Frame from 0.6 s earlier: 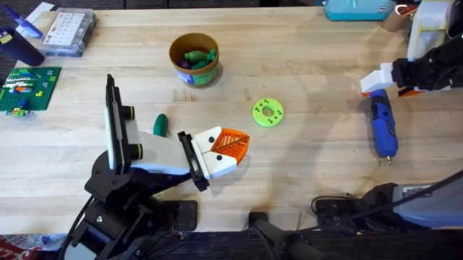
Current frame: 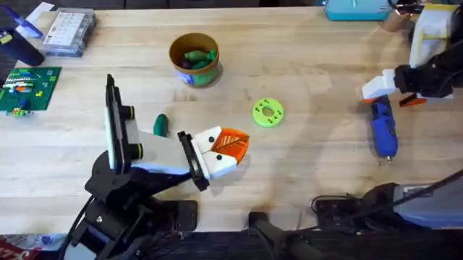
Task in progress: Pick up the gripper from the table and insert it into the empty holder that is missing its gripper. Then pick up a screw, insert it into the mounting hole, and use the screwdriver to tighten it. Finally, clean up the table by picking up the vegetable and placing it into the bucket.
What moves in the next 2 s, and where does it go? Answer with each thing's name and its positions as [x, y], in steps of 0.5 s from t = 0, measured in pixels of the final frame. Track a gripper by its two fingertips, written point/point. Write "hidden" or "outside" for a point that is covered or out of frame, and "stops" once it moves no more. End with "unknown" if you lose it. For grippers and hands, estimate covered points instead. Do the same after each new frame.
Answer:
right gripper: [362, 102]/[400, 105] [361, 110]/[398, 117] [356, 108]/[391, 113] [358, 111]/[389, 115] [362, 109]/[381, 116]

